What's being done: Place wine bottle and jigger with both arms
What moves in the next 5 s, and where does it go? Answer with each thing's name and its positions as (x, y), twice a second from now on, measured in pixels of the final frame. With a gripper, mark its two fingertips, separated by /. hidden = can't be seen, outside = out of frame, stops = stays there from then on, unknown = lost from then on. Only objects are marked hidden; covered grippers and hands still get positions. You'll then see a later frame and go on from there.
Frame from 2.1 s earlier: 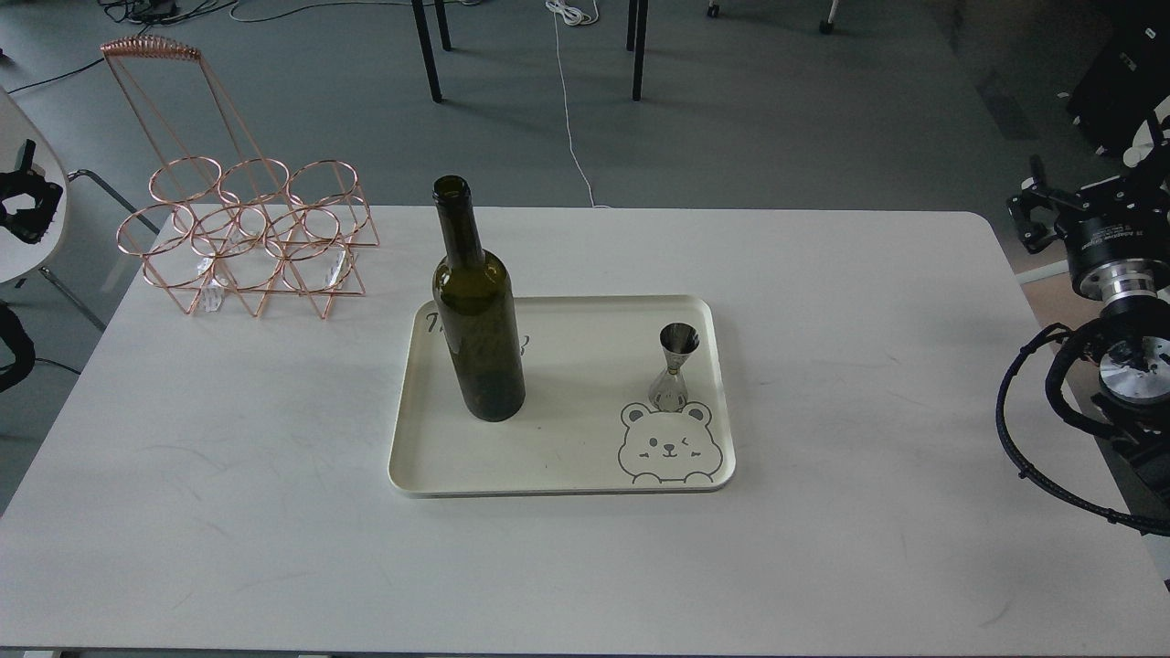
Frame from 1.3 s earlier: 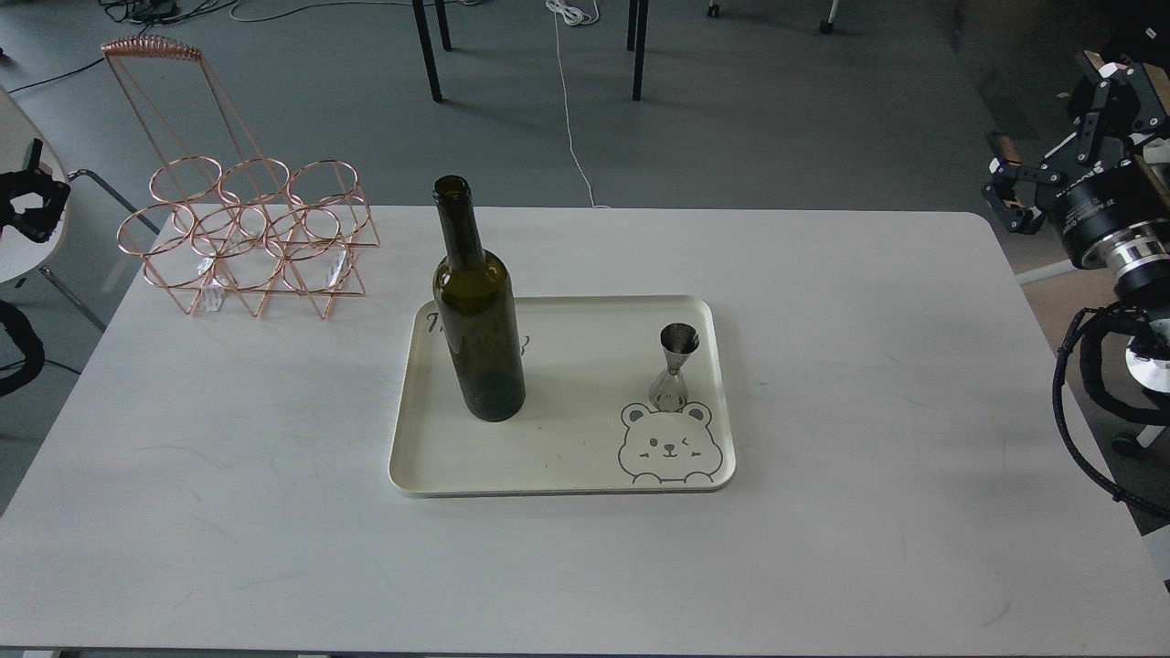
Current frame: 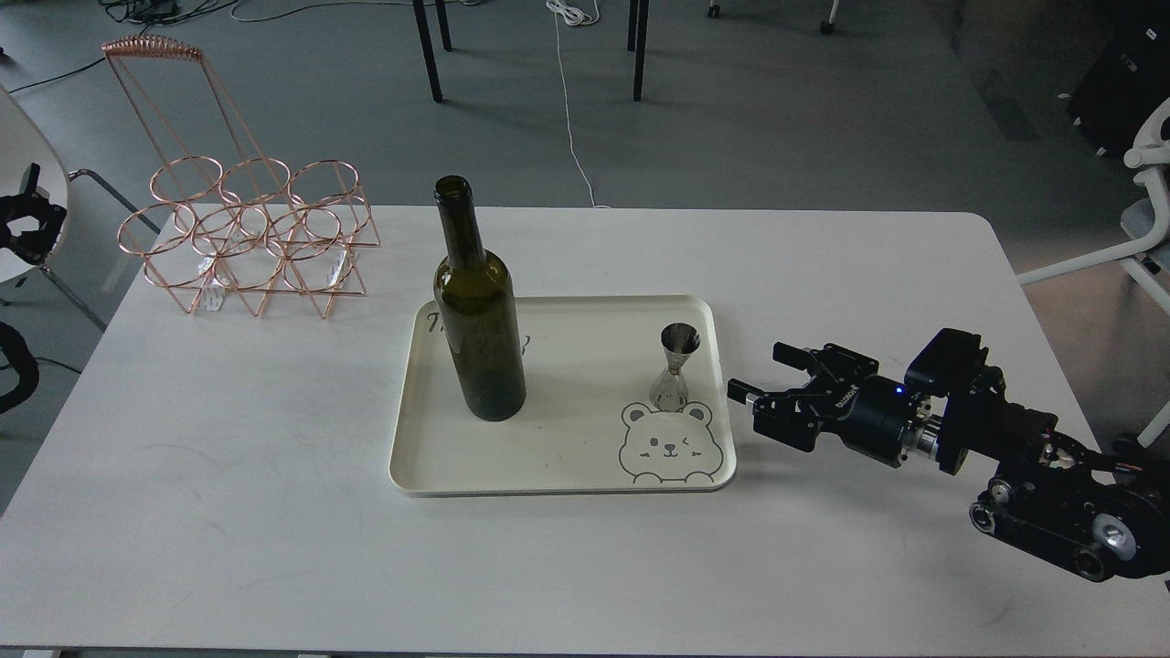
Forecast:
steel jigger: (673, 367) (673, 367) (673, 367) (675, 362) (743, 308) (842, 319) (902, 336) (899, 341) stops
robot's left gripper: outside/(35, 170) outside/(29, 165) outside/(23, 162) outside outside outside outside outside outside outside outside
robot's right gripper: (735, 387)/(774, 356) (676, 375)/(710, 346) (653, 372)/(669, 357) (660, 358)/(662, 356) (734, 303)/(737, 301) (886, 326)/(889, 325) (882, 329)/(902, 324) (874, 355)/(913, 346) (930, 348)/(974, 337) (925, 188)/(978, 168) outside/(963, 8)

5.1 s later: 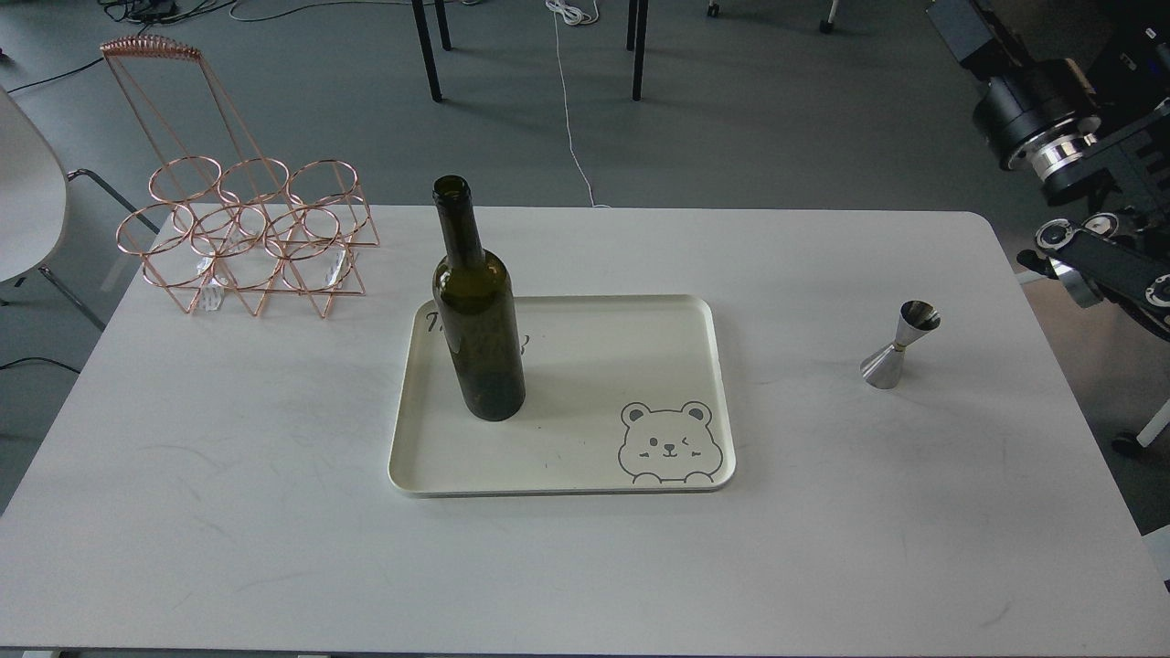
dark green wine bottle: (477, 313) (477, 313) (477, 313) (477, 313) (477, 313) (477, 313) (477, 313) (470, 294) (448, 226) (330, 114) (241, 100)
robot's left gripper: outside outside/(22, 19) (247, 157)/(201, 177) (408, 298)/(369, 254) (442, 269)/(401, 225) (468, 260)/(429, 217) (487, 238)/(456, 207) (485, 231)/(474, 218) (447, 140)/(439, 132) outside outside
robot's right gripper: outside outside/(1034, 15) outside/(1068, 8) outside outside/(1102, 11) outside/(1100, 17) outside/(1099, 19) outside/(1101, 20) outside/(1118, 23) stops

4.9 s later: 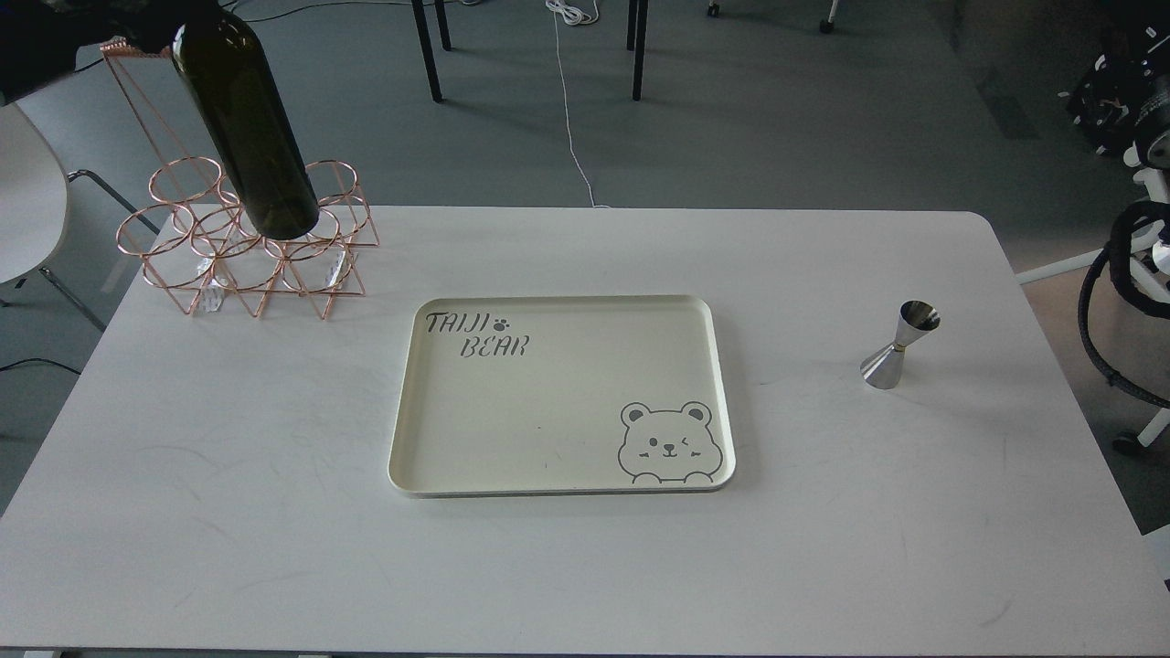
dark green wine bottle: (238, 97) (254, 115) (249, 113) (265, 132) (276, 148) (282, 156) (283, 161) (285, 183) (285, 199) stops
robot's left gripper: outside outside outside (230, 0)/outside (268, 49)/(258, 46) (265, 50)/(249, 45) (269, 57)/(245, 50) (277, 65)/(237, 52) outside outside outside/(36, 132)
robot's right gripper: outside/(1116, 25) outside/(1116, 24) outside/(1116, 24) outside/(1114, 33) outside/(1114, 34) outside/(1114, 36) outside/(1114, 34) outside/(1114, 34) outside/(1115, 35) outside/(1143, 39) outside/(1124, 127)

